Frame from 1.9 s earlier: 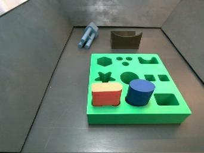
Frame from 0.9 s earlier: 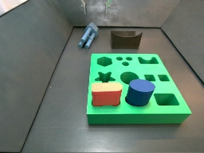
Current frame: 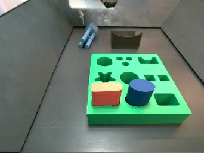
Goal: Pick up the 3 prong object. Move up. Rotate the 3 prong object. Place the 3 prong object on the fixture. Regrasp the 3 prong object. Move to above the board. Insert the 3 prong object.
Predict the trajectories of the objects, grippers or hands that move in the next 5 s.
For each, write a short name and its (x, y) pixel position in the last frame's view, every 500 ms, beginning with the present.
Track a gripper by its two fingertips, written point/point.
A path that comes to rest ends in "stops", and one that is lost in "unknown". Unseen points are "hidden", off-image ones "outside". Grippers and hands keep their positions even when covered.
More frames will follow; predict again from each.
light blue three-prong object: (89, 35) (89, 35) (88, 35) (87, 34) (87, 34) (87, 30) (88, 23) (86, 19) (83, 16) (80, 15) (79, 14)
gripper: (102, 25)/(86, 24) (100, 30)/(84, 29) (98, 36)/(83, 35) (95, 36)/(88, 35) (93, 35)/(87, 34) (94, 31)/(88, 31) (95, 24)/(87, 23) (96, 18)/(88, 18) (95, 19)/(88, 18) (94, 19)/(89, 17) (93, 19)/(91, 17)

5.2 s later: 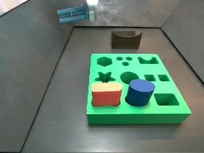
light blue three-prong object: (78, 14) (79, 12) (83, 12) (86, 11) (89, 11) (91, 11) (90, 18) (91, 25) (91, 32) stops
gripper: (92, 20)/(91, 17) (91, 20)/(92, 17) (89, 20)/(94, 17) (88, 19)/(95, 17) (88, 19)/(96, 17) (88, 18)/(96, 18) (88, 24)/(96, 24) (88, 33)/(96, 33) (84, 39)/(100, 38) (84, 31)/(101, 29) (83, 21)/(101, 20)

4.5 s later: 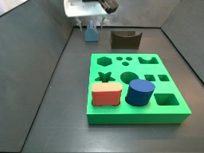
gripper: (84, 31)/(101, 29) (83, 21)/(101, 20) (83, 22)/(100, 19) (84, 23)/(98, 18) (87, 24)/(96, 18) (90, 24)/(93, 18) (93, 24)/(90, 18) (96, 23)/(87, 18) (99, 22)/(85, 19) (100, 21)/(83, 20) (101, 20)/(83, 21)

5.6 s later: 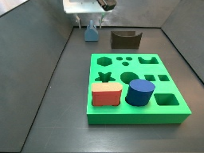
light blue three-prong object: (91, 32) (91, 32) (91, 32) (91, 32) (91, 32) (91, 32) (91, 32) (91, 32) (91, 32) (91, 31) (91, 27)
gripper: (100, 28)/(83, 29) (100, 36)/(83, 37) (100, 39)/(84, 39) (100, 39)/(84, 40) (100, 39)/(84, 40) (100, 39)/(84, 40) (100, 39)/(84, 40) (100, 39)/(84, 40) (100, 39)/(84, 40) (97, 39)/(87, 39) (96, 33)/(88, 33)

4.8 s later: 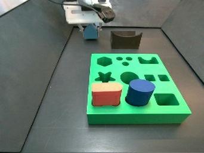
light blue three-prong object: (91, 30) (90, 23) (90, 14) (90, 4) (91, 0) (98, 0) (106, 0) (113, 0) (123, 0) (129, 3) (129, 9)
gripper: (96, 37)/(88, 37) (95, 29)/(88, 29) (96, 21)/(88, 21) (95, 11)/(87, 11) (96, 1)/(87, 1) (105, 3)/(95, 4) (112, 4)/(102, 5) (118, 6)/(108, 6) (129, 7)/(119, 8) (137, 7)/(127, 7) (137, 6)/(126, 6)

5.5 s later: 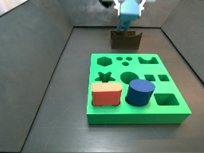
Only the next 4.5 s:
light blue three-prong object: (128, 14) (127, 27) (127, 28) (128, 29) stops
gripper: (135, 17)/(125, 17) (133, 33)/(124, 33) (134, 33)/(124, 33) (141, 28)/(119, 28) (146, 9)/(122, 9) outside outside outside outside outside

